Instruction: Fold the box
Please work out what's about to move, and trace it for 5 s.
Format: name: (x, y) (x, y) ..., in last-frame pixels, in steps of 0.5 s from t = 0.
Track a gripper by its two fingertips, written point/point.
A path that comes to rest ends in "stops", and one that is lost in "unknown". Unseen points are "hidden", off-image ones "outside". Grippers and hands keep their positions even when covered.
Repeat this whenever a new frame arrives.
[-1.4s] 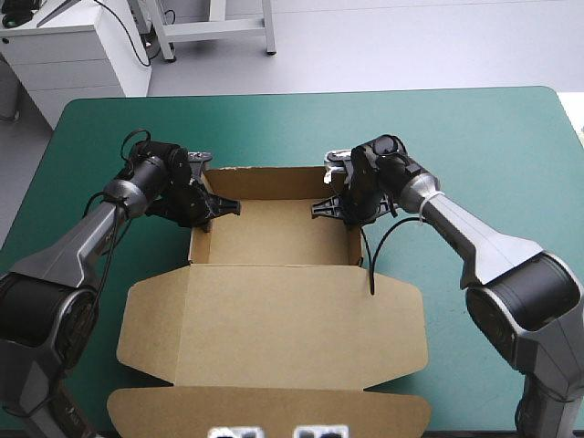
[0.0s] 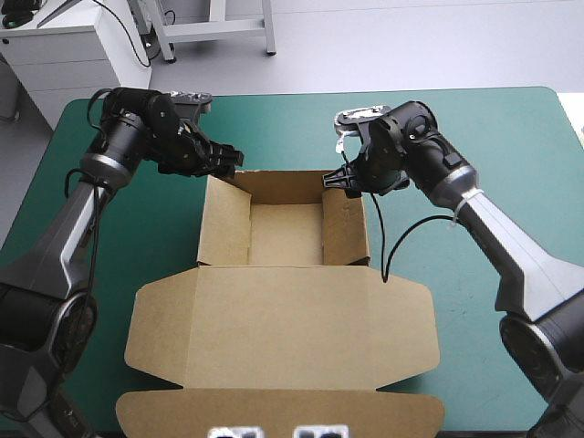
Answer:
brown cardboard box: (282, 315) (282, 315) (289, 312) (331, 294) (373, 277) (431, 260) (495, 263) (504, 267) (507, 264) stops
left gripper: (226, 178)/(206, 175) (196, 175)/(176, 165) (170, 185)/(150, 168) (162, 255)/(142, 232) (153, 324)/(134, 297) (146, 381)/(129, 349) (148, 382)/(131, 350) (149, 382)/(133, 350) (146, 383)/(127, 350) (142, 400)/(123, 360) (142, 426)/(124, 377)
right gripper: (350, 197)/(370, 194) (348, 203)/(363, 200) (354, 205)/(365, 203) (398, 192)/(410, 192) (443, 180)/(454, 181) (515, 173)/(526, 175) outside outside outside (491, 256)/(521, 240) (461, 386)/(487, 354)

